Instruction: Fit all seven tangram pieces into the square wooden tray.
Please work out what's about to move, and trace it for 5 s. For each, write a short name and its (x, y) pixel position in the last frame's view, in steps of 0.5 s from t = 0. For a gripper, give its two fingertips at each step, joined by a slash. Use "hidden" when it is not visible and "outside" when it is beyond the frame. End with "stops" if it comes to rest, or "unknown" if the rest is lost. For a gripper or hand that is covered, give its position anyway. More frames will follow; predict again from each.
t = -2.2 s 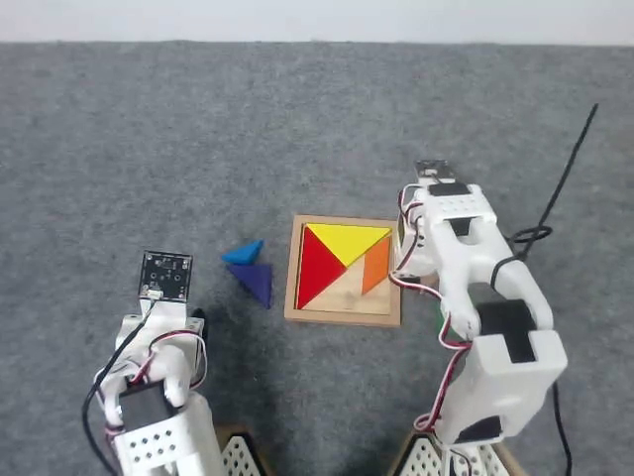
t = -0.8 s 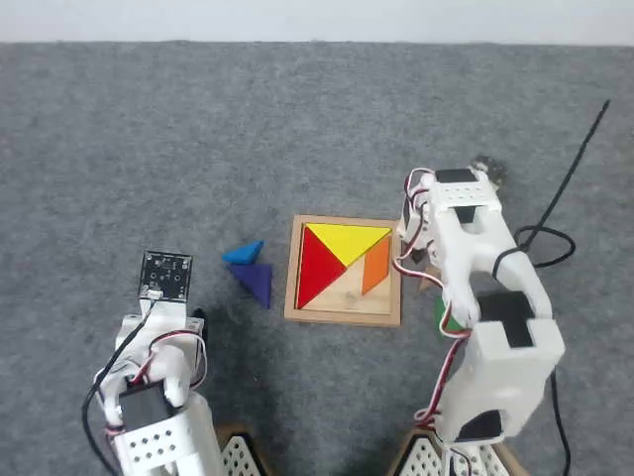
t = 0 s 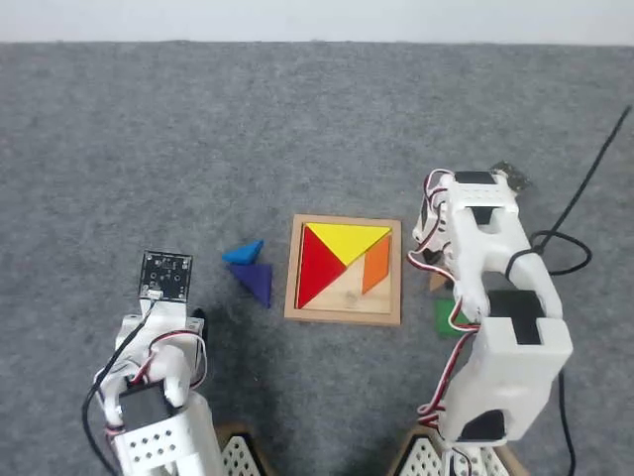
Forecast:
orange parallelogram: (375, 265) (375, 265) (375, 265) (375, 265) (383, 263) (390, 264) (389, 265) hidden (389, 265) stops
small tan triangle: (439, 279) (432, 248) (394, 256) (355, 264) (354, 266) (367, 268) (368, 268) hidden hidden (368, 267) (368, 267)
right gripper: (432, 262)/(450, 281) (417, 239)/(443, 250) (378, 251)/(405, 255) (340, 263)/(366, 260) (332, 263)/(359, 259) (337, 259)/(366, 255) (349, 244)/(376, 238) (335, 281)/(361, 270) (361, 272)/(387, 264) (366, 268)/(392, 261) (382, 272)/(409, 266)

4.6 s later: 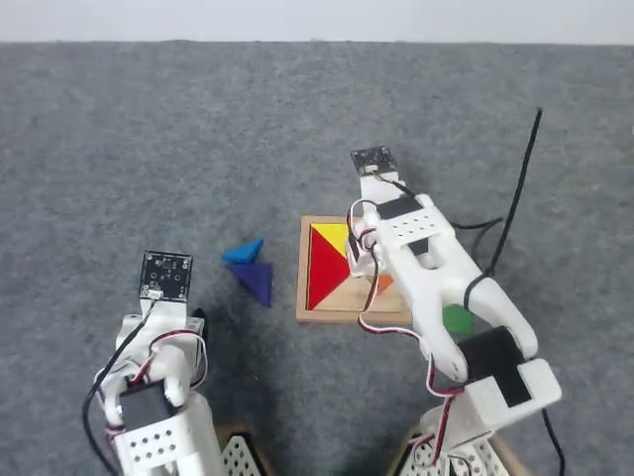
green square: (457, 318) (457, 318) (457, 318) (455, 318) (453, 318) (452, 317) (449, 316) (443, 301) (445, 254) hidden hidden
right gripper: (367, 267)/(393, 261) (386, 273)/(413, 268) (382, 250)/(408, 246) (399, 269)/(428, 265) (416, 287)/(447, 285) (430, 305)/(464, 302) (428, 311)/(467, 309) (425, 294)/(462, 294) (408, 259)/(441, 254) (334, 306)/(357, 282) (336, 302)/(359, 278)

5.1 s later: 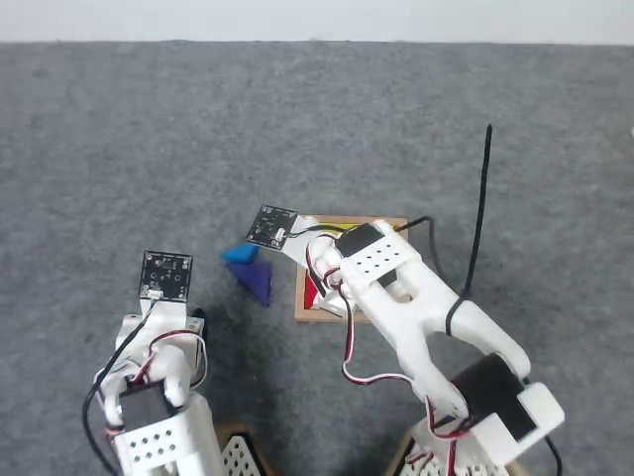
dark blue triangle: (255, 280) (255, 280) (255, 280) (255, 280) (255, 280) (255, 280) (255, 280) (255, 280) (255, 280) (254, 283) (253, 293)
left gripper: (199, 313)/(184, 315) (199, 313)/(184, 315) (199, 313)/(184, 315) (199, 313)/(184, 315) (199, 313)/(184, 315) (198, 299)/(181, 297) (196, 285)/(178, 277) (214, 270)/(195, 256) (254, 261)/(235, 240) (256, 263)/(237, 241) (247, 271)/(230, 246)
right gripper: (337, 301)/(360, 278) (337, 301)/(360, 278) (339, 301)/(363, 277) (357, 302)/(383, 278) (398, 309)/(426, 287) (429, 313)/(457, 299) (458, 317)/(487, 311) (475, 320)/(505, 320) (471, 321)/(501, 321) stops

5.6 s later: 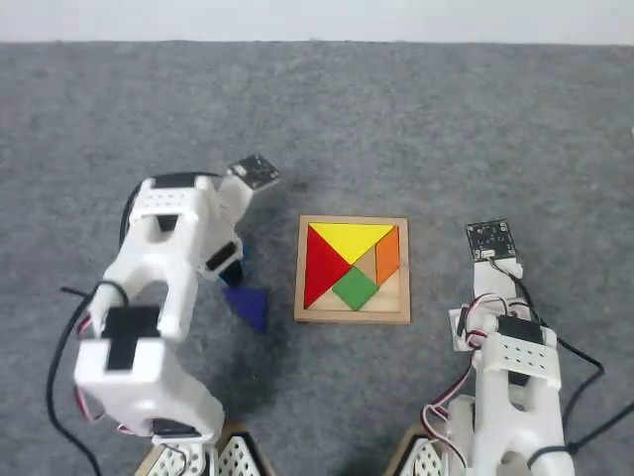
small light blue triangle: (236, 260) (236, 256) (234, 254) (222, 257) (211, 261) (203, 261) (208, 249) (210, 245) (215, 234) stops
left gripper: (237, 282)/(220, 253) (237, 275)/(221, 248) (236, 271)/(220, 246) (225, 277)/(209, 251) (214, 283)/(199, 256) (204, 285)/(190, 257) (205, 270)/(191, 242) (214, 256)/(200, 234) (212, 246)/(200, 226) (216, 239)/(203, 222) (220, 237)/(206, 220)

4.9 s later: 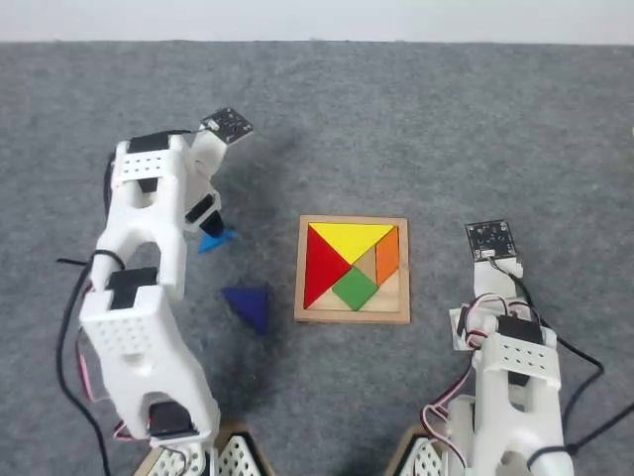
small light blue triangle: (215, 238) (213, 242) (208, 241) (199, 234) hidden (330, 302) stops
left gripper: (219, 234)/(206, 218) (222, 248)/(206, 226) (219, 250)/(203, 228) (206, 237)/(194, 221) (273, 274)/(268, 255) (327, 308)/(326, 289) (328, 303)/(326, 284) (322, 292)/(319, 272) (310, 287)/(306, 264) (278, 310)/(271, 277) (245, 332)/(237, 290)

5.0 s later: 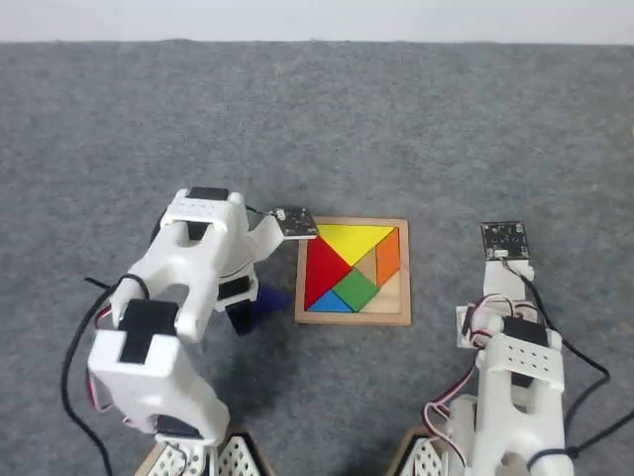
square wooden tray: (354, 270) (354, 270) (354, 270) (368, 269) (376, 268) stops
large red triangle: (324, 267) (324, 267) (324, 267) (337, 268) (346, 268) stops
large yellow triangle: (352, 239) (352, 239) (352, 240) (364, 238) (371, 237) (371, 237) (375, 236) stops
orange parallelogram: (387, 257) (387, 257) (388, 257) (401, 254) (409, 252) stops
small tan triangle: (368, 265) (368, 265) (368, 265) (382, 263) (390, 261) stops
green square: (356, 290) (356, 290) (356, 290) (370, 287) (379, 286) stops
small light blue triangle: (329, 303) (329, 303) (329, 303) (347, 303) (358, 302) stops
dark blue triangle: (261, 301) (261, 301) (264, 302) (284, 281) (298, 268) (300, 271) (298, 258) (288, 251) hidden hidden hidden
left gripper: (245, 332)/(237, 290) (252, 319)/(242, 287) (264, 314)/(253, 288) (279, 290)/(266, 268) (291, 276)/(278, 255) (301, 284)/(288, 257) (302, 272)/(290, 245) (295, 263)/(284, 239) (325, 260)/(313, 237) (364, 258)/(351, 237) (403, 256)/(389, 236)
right gripper: (474, 320)/(504, 322) (474, 320)/(504, 322) (474, 320)/(504, 322) (474, 320)/(504, 322) (474, 320)/(503, 322) (472, 320)/(502, 322) (472, 320)/(501, 322) (472, 320)/(501, 322) (483, 322)/(513, 325) (498, 324)/(527, 329) (512, 327)/(541, 333)

